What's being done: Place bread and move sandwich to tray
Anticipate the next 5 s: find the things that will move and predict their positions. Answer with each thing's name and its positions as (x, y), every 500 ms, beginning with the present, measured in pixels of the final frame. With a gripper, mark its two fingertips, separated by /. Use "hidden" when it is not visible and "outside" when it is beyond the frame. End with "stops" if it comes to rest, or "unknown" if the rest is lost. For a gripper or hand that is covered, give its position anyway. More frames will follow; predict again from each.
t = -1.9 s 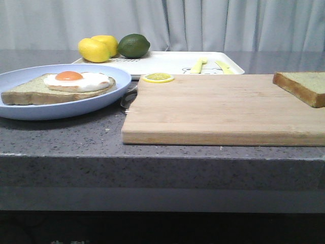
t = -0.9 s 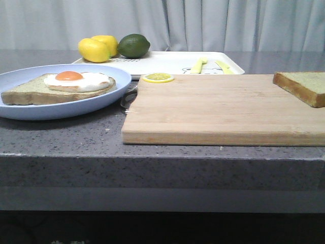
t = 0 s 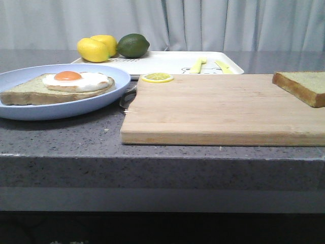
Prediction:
plain bread slice: (312, 88) (312, 88) (312, 88) (312, 88) (312, 88) (312, 88) (306, 88) (302, 49) (184, 54) (65, 59) (53, 66)
right gripper: outside outside outside outside outside outside outside outside outside (71, 36)/(85, 45) (80, 48)/(96, 60)

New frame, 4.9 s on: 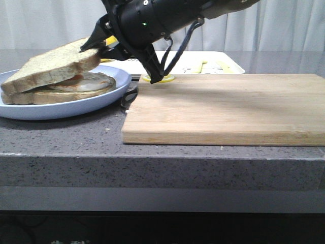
right gripper: (81, 50)/(95, 57) (78, 43)/(99, 67) (78, 57)/(102, 80) (87, 57)/(113, 79) (101, 45)/(126, 68) outside outside outside outside outside outside

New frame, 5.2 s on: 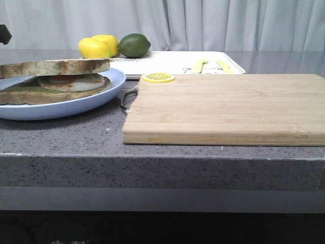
plain bread slice: (49, 68) (47, 52) (78, 16) (132, 25) (148, 39) (149, 42) (152, 43) stops
light blue plate: (49, 93) (45, 79) (71, 39) (128, 44) (145, 56) (146, 57) (149, 59) stops
toast slice with egg topping: (52, 91) (46, 75) (74, 37) (131, 41) (146, 55) (147, 58) (151, 59) stops
fried egg: (72, 82) (62, 71) (94, 34) (145, 38) (159, 50) (160, 53) (163, 54) stops
left gripper: outside outside (24, 22)/(12, 28) (87, 34)/(79, 37) (106, 50)/(98, 53) (107, 49)/(98, 52) (108, 38)/(94, 46) outside outside outside outside

